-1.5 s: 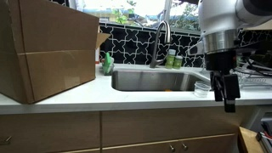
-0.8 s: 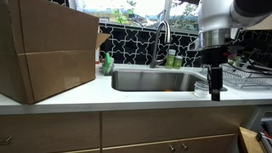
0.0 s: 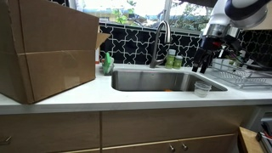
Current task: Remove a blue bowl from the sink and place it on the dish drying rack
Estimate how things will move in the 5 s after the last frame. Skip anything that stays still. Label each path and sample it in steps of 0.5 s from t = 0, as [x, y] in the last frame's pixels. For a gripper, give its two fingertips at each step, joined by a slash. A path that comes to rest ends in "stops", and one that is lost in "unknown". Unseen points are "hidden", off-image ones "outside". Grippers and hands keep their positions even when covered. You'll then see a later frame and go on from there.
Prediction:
gripper: [201, 73]/[195, 73] [201, 74]/[191, 73] [196, 85]/[185, 85] [192, 93]/[181, 93] [189, 99]/[178, 99] [185, 100]/[174, 100] [180, 103]/[175, 102] [178, 102]/[177, 102] [178, 95]/[177, 95] [180, 86]/[179, 86] [183, 79]/[182, 79]

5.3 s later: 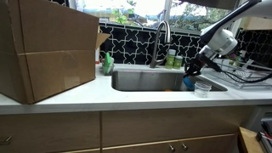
blue bowl: [189, 83] [190, 84] [193, 78] [197, 73] [211, 63] [225, 55] [228, 54] [234, 53] [234, 57] [235, 64] [236, 68]
gripper: [184, 79]/[184, 78] [186, 80]/[185, 79] [190, 71]/[189, 70] [191, 70]/[191, 69] [209, 57]/[209, 56] [224, 49]/[224, 48] [224, 48]/[224, 47] [234, 45]/[234, 45] [231, 52]/[231, 51] [232, 58]/[232, 58] [233, 63]/[233, 63]

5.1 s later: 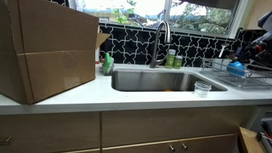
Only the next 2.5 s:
gripper: [233, 64]/[233, 64] [231, 65]/[231, 64] [233, 69]/[230, 62] [237, 67]/[231, 57] [243, 58]/[234, 51] [253, 47]/[240, 45]

